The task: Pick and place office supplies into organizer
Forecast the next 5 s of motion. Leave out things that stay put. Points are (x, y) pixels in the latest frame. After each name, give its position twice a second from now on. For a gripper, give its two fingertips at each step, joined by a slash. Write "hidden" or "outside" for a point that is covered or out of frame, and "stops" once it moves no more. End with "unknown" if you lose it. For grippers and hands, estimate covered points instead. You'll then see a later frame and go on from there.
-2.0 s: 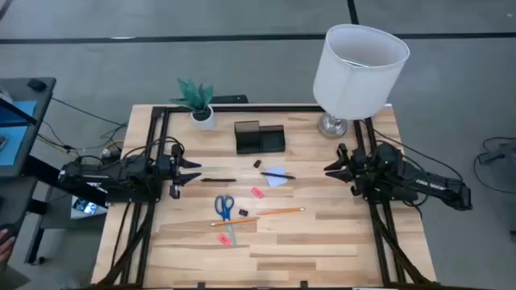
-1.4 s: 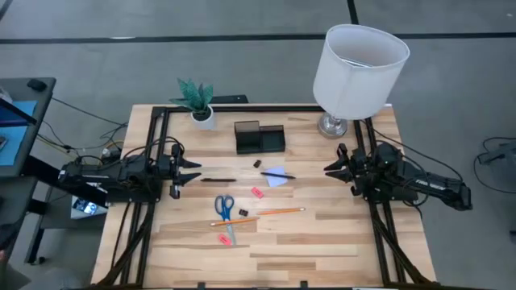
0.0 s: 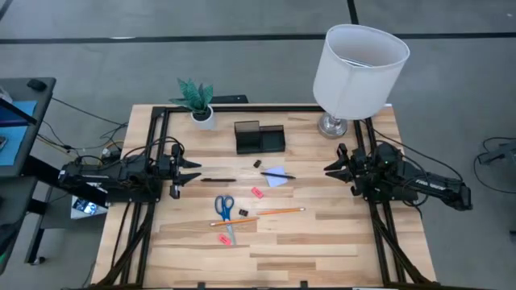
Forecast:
robot's right gripper: (325, 173)/(323, 170) (325, 173)/(323, 170) (325, 173)/(323, 170) (325, 173)/(323, 169) (325, 171)/(323, 167) (328, 168)/(326, 164) (321, 158)/(322, 155) (317, 169)/(318, 160) (312, 170)/(315, 160) (309, 164)/(313, 156) (307, 180)/(310, 170)

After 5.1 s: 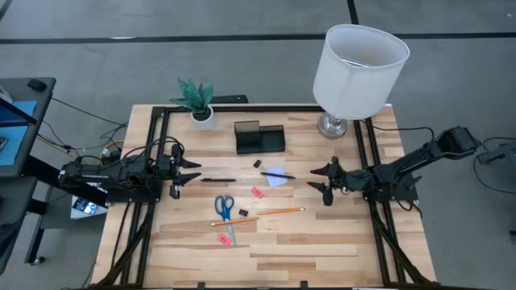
robot's right gripper: (307, 183)/(310, 173) (305, 184)/(308, 174) (300, 185)/(303, 175) (298, 183)/(301, 173) (293, 183)/(296, 174) (292, 181)/(294, 172) stops

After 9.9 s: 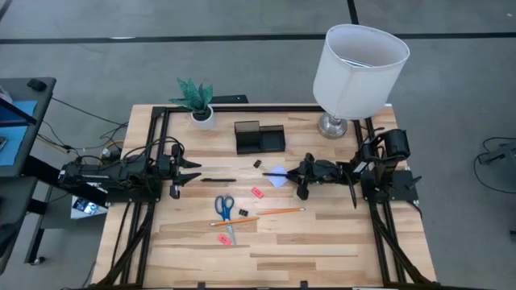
black pen: (280, 175) (280, 175) (280, 174) (280, 174) (278, 173) (275, 169) (270, 162) (264, 149) (264, 132) (264, 121) (262, 118)
robot's right gripper: (286, 177)/(287, 173) (286, 177)/(286, 174) (286, 177)/(286, 175) (285, 177)/(286, 175) (284, 176)/(284, 174) (284, 173)/(284, 171) (278, 166)/(278, 164) (270, 152)/(271, 150) (271, 131)/(271, 130) (272, 122)/(272, 120) (271, 118)/(271, 116)

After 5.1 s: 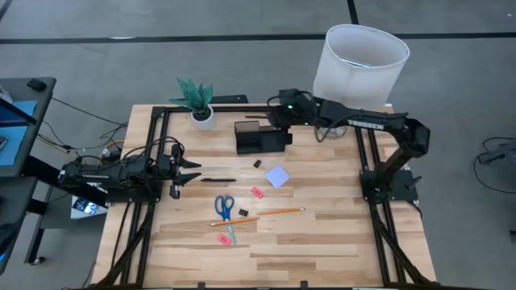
black pen: (261, 118) (253, 124) (251, 125) (250, 126) stops
robot's right gripper: (269, 119)/(269, 117) (265, 123)/(264, 121) (262, 126)/(262, 124) (261, 129)/(261, 127) (260, 129)/(259, 126) (259, 129)/(258, 126) (259, 126)/(258, 122) (264, 143)/(263, 139) (264, 154)/(265, 150) (257, 164)/(258, 160) (266, 163)/(268, 159)

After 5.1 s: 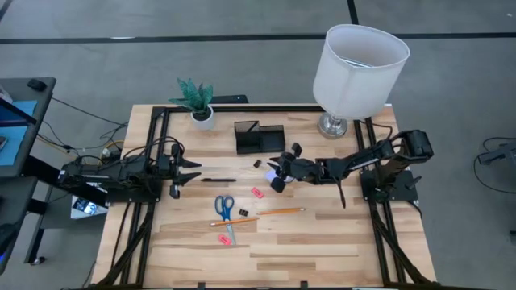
robot's left gripper: (201, 166)/(201, 173) (202, 163)/(203, 170) (203, 170)/(204, 176) (205, 174)/(206, 179) (206, 178)/(207, 183) (206, 176)/(207, 181) (207, 176)/(208, 182) (209, 178)/(210, 184) stops
robot's right gripper: (268, 163)/(269, 160) (272, 158)/(273, 154) (273, 148)/(275, 145) (269, 147)/(271, 143) stops

